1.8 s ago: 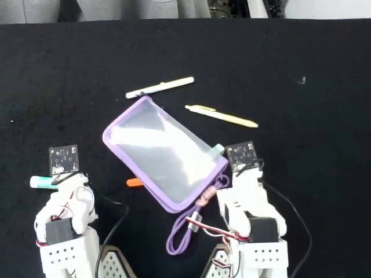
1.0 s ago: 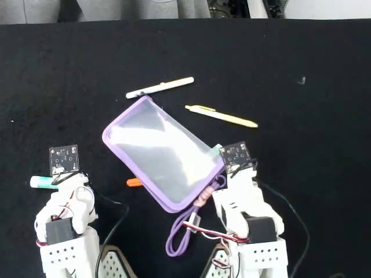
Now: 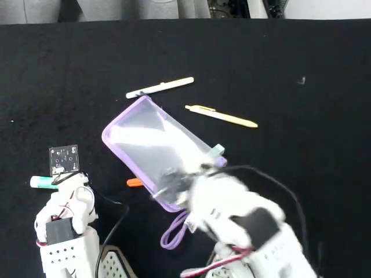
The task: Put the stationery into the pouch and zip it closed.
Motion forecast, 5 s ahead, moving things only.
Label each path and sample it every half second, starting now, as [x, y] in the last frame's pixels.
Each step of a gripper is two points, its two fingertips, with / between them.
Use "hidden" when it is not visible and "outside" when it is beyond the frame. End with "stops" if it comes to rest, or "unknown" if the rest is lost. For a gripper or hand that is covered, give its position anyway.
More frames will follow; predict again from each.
purple-edged translucent zip pouch: [164, 153] [162, 154] [160, 155] [157, 145] [154, 138] [154, 138] [154, 138] [154, 138] [137, 148] [124, 133] [124, 117]
right gripper: [188, 207]/[203, 192] [171, 235]/[177, 212] [164, 245]/[166, 220] [157, 235]/[158, 218] [153, 227]/[151, 217] [153, 224]/[151, 217] [158, 226]/[157, 219] [141, 206]/[140, 199] [134, 145]/[139, 138] [127, 97]/[133, 86] [144, 46]/[152, 36]

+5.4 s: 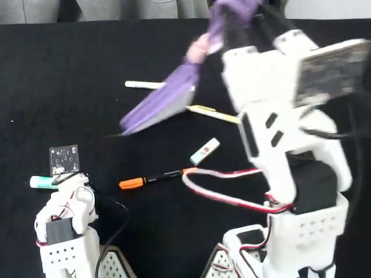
purple-edged translucent zip pouch: [163, 101] [155, 112] [146, 123] [138, 134] [137, 128] [136, 122] [133, 118] [131, 116] [135, 121] [131, 122] [137, 119]
left gripper: [77, 189]/[83, 189] [80, 175]/[87, 175] [84, 161]/[90, 161] [88, 147]/[94, 147] [99, 139]/[120, 139] [110, 130]/[146, 132] [103, 120]/[133, 119] [95, 111]/[115, 106] [106, 111]/[122, 109] [107, 123]/[138, 124] [106, 122]/[139, 123]
right gripper: [231, 0]/[243, 0] [197, 14]/[209, 11] [163, 29]/[175, 22] [129, 43]/[141, 34] [122, 39]/[135, 29] [116, 35]/[129, 25] [119, 39]/[132, 28] [123, 42]/[136, 31] [122, 48]/[133, 37] [118, 78]/[126, 65] [129, 94]/[136, 80]

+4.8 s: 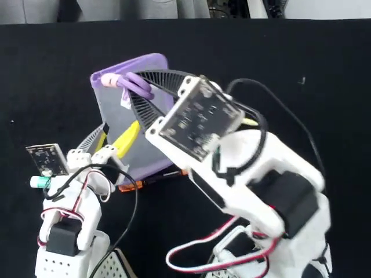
purple-edged translucent zip pouch: [136, 119] [141, 120] [147, 124] [152, 133] [149, 142] [154, 141] [151, 144] [140, 147] [125, 147] [128, 145] [128, 145]
orange and black marker: [157, 179] [157, 179] [157, 179] [157, 179] [159, 181] [162, 188] [163, 190] stops
left gripper: [106, 122]/[139, 121] [107, 121]/[139, 127] [109, 121]/[141, 133] [112, 125]/[146, 142] [115, 127]/[152, 140] [139, 135]/[160, 145] [141, 136]/[153, 140] [132, 137]/[143, 143] [115, 138]/[130, 142] stops
right gripper: [128, 86]/[134, 72] [133, 110]/[138, 96] [141, 134]/[145, 119] [158, 154]/[161, 137] [159, 154]/[161, 137] [165, 147]/[167, 130] [180, 101]/[187, 85] [206, 34]/[216, 23] [235, 7]/[246, 0] [241, 5]/[251, 0] outside

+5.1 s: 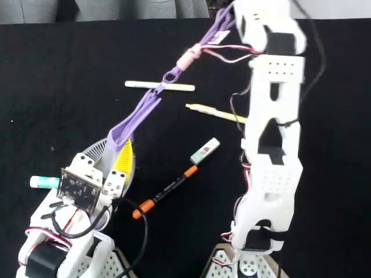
purple-edged translucent zip pouch: [128, 145] [138, 142] [176, 153] [198, 161] [201, 168] [208, 175] stops
left gripper: [115, 137]/[130, 139] [122, 136]/[152, 145] [69, 125]/[111, 123] [42, 133]/[86, 126] [40, 161]/[76, 157] [24, 170]/[57, 162] [19, 176]/[51, 157] [23, 188]/[49, 159] [28, 195]/[50, 166] [30, 196]/[46, 166] [31, 193]/[41, 177]
right gripper: outside outside outside outside [251, 5]/[262, 0] [259, 12]/[266, 0] stops

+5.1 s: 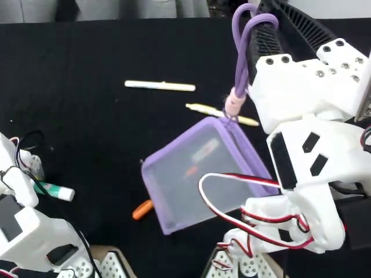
purple-edged translucent zip pouch: [208, 175] [190, 177] [173, 179] [155, 181] [127, 145] [103, 126] [110, 145] [124, 172] [159, 179] [165, 180] [167, 181]
green and white glue stick: [51, 189] [34, 170] [18, 150] [1, 130] [1, 131] [3, 137] [20, 140] [40, 142] [53, 130] [85, 147] [122, 177]
left gripper: [31, 192]/[39, 180] [21, 170]/[26, 161] [10, 148]/[13, 142] [0, 126]/[0, 123] outside [0, 130]/[0, 126] [4, 131]/[9, 126] [10, 131]/[19, 125] [21, 121]/[34, 114] [57, 132]/[75, 131] [102, 154]/[124, 161]
right gripper: [259, 12]/[266, 0] [200, 10]/[211, 0] [142, 8]/[156, 0] [84, 7]/[101, 0] [68, 1]/[86, 0] [120, 6]/[133, 0] [152, 18]/[162, 9] [173, 33]/[182, 20] [171, 32]/[179, 20] [166, 30]/[174, 20] [158, 28]/[167, 19]

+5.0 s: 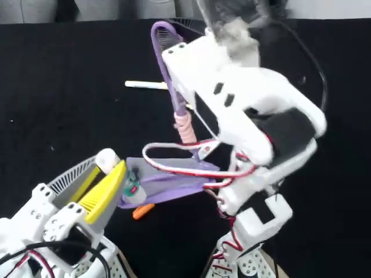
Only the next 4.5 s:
purple-edged translucent zip pouch: [167, 181] [166, 178] [153, 150] [149, 153] [148, 156] [153, 151] [155, 148] [156, 146] [157, 141] [160, 134]
green and white glue stick: [122, 177] [132, 172] [121, 138] [136, 148] [134, 153] [133, 148] [132, 145] [133, 145] [135, 146] [137, 148]
left gripper: [102, 154]/[124, 161] [118, 151]/[140, 160] [97, 119]/[126, 124] [94, 128]/[134, 134] [95, 144]/[135, 153] [106, 153]/[142, 168] [127, 165]/[157, 184] [150, 172]/[173, 191] [152, 170]/[176, 187] [162, 178]/[182, 194]
right gripper: [158, 28]/[167, 19] [159, 26]/[168, 17] [168, 18]/[178, 11] [182, 6]/[192, 1] stops

